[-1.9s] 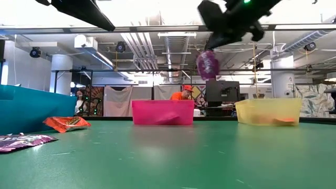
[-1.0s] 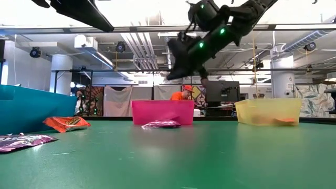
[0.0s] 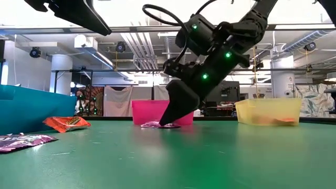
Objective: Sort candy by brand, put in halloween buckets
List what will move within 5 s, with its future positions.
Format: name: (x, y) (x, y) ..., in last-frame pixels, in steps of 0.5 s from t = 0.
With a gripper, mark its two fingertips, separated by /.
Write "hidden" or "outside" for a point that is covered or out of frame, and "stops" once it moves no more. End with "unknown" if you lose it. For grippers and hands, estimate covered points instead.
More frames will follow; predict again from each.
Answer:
purple candy packet: (160, 125) (160, 124) (159, 91) (161, 86) (164, 110) (164, 118) stops
robot's left gripper: (110, 33)/(108, 33) (110, 33)/(108, 33) (110, 33)/(108, 33) (110, 32)/(109, 32) (107, 36)/(104, 34) (105, 67)/(105, 63) (104, 93)/(110, 94) (102, 101)/(109, 103) (88, 104)/(100, 111) (90, 104)/(103, 111) (94, 84)/(98, 92)
robot's right gripper: (160, 126)/(167, 123) (162, 134)/(166, 132) (157, 103)/(159, 103) (165, 70)/(168, 71) (163, 81)/(169, 86) (163, 57)/(169, 66) (164, 56)/(168, 64) (166, 60)/(170, 67) (166, 60)/(170, 67) (166, 60)/(170, 67) (168, 63)/(171, 69)

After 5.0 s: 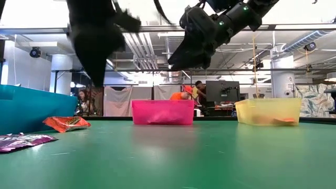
orange Reese's packet: (67, 124) (67, 124) (67, 124) (66, 123) (65, 124) (81, 121) (102, 118) (119, 117) (137, 122) (146, 124) (152, 124)
robot's left gripper: (94, 84)/(98, 92) (80, 3)/(80, 1) (58, 12)/(55, 12) (57, 16)/(55, 17) (61, 14)/(60, 14) (61, 14)/(60, 14) (61, 15)/(59, 14) (60, 17)/(59, 16) (61, 17)/(60, 15) (62, 16)/(61, 13) (65, 17)/(65, 14)
robot's right gripper: (168, 63)/(171, 69) (124, 71)/(130, 76) (77, 93)/(88, 96) (69, 118)/(84, 115) (66, 123)/(82, 122) (75, 122)/(84, 121) (110, 123)/(114, 122) (129, 109)/(129, 109) (153, 105)/(153, 105) (142, 115)/(140, 113) (141, 126)/(141, 126)

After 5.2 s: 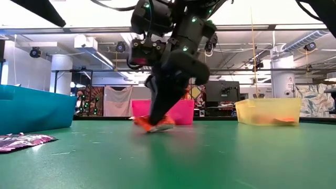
orange Reese's packet: (154, 123) (207, 108) (260, 93) (261, 118) stops
robot's left gripper: (64, 25)/(64, 24) (64, 28)/(64, 25) (60, 28)/(49, 21) (37, 38)/(11, 28) (47, 78)/(10, 66) (43, 122)/(10, 128) (41, 138)/(5, 148) (32, 140)/(30, 141) (29, 107)/(3, 112) (21, 122)/outside (17, 143)/outside
robot's right gripper: (149, 123)/(149, 123) (224, 82)/(224, 82) (259, 93)/(259, 93) (252, 97)/(258, 94) (219, 63)/(226, 67) (219, 62)/(225, 66) (217, 68)/(224, 71) (217, 68)/(224, 71) (217, 67)/(223, 70) (211, 63)/(218, 66) (211, 63)/(217, 66)

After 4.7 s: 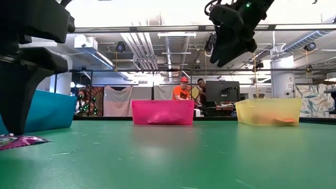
purple candy packet: (15, 142) (20, 143) (26, 141) (33, 139) (39, 137) (43, 137) (48, 137) (50, 136) (54, 136) (63, 136) (83, 126)
robot's left gripper: (13, 134)/outside (20, 144)/outside (35, 134)/(34, 135) (11, 87)/(9, 87) (47, 115)/(22, 119) (52, 129)/(3, 136) (68, 136)/(30, 143) (69, 115)/(38, 122) (69, 136)/(40, 143) (65, 137)/(54, 139) (72, 131)/(72, 131)
robot's right gripper: (212, 63)/(218, 67) (210, 62)/(217, 66) (210, 62)/(216, 66) (210, 68)/(217, 72) (209, 69)/(215, 72) (208, 68)/(213, 71) (208, 68)/(214, 71) (208, 68)/(214, 71) (208, 68)/(213, 71) (207, 68)/(213, 71) (204, 71)/(210, 75)

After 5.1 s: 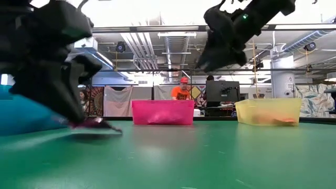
purple candy packet: (87, 124) (111, 90) (124, 133) (123, 134) (122, 134) (122, 134) (123, 134) (126, 133) (124, 133) (126, 133) (134, 134)
robot's left gripper: (79, 122)/(79, 122) (101, 83)/(101, 83) (102, 32)/(102, 32) outside outside outside outside outside outside (89, 6)/(89, 6) (106, 73)/(106, 73)
robot's right gripper: (198, 67)/(204, 72) (167, 65)/(170, 74) (129, 48)/(138, 55) (119, 98)/(132, 99) (113, 129)/(130, 130) (115, 125)/(133, 124) (120, 129)/(144, 127) (128, 137)/(148, 136) (134, 137)/(141, 137) (142, 126)/(142, 126) (181, 99)/(181, 99)

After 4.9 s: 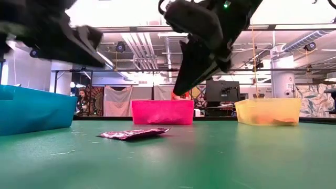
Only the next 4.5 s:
purple candy packet: (134, 134) (135, 134) (137, 133) (143, 128) (154, 105) (166, 82) (171, 77) (168, 98) (165, 116) (165, 116)
robot's left gripper: (100, 61)/(100, 61) (121, 111)/(121, 111) (122, 137)/(122, 137) (127, 135)/(127, 135) (131, 132)/(131, 132) (121, 48)/(121, 48) outside outside (95, 2)/(95, 2) outside
robot's right gripper: (175, 97)/(175, 97) (175, 118)/(175, 118) (174, 123)/(182, 131) (156, 118)/(172, 134) (151, 128)/(156, 132) (168, 92)/(169, 92) (181, 72)/(183, 72) (169, 74)/(177, 77) (150, 29)/(154, 36) (192, 22)/(192, 30)

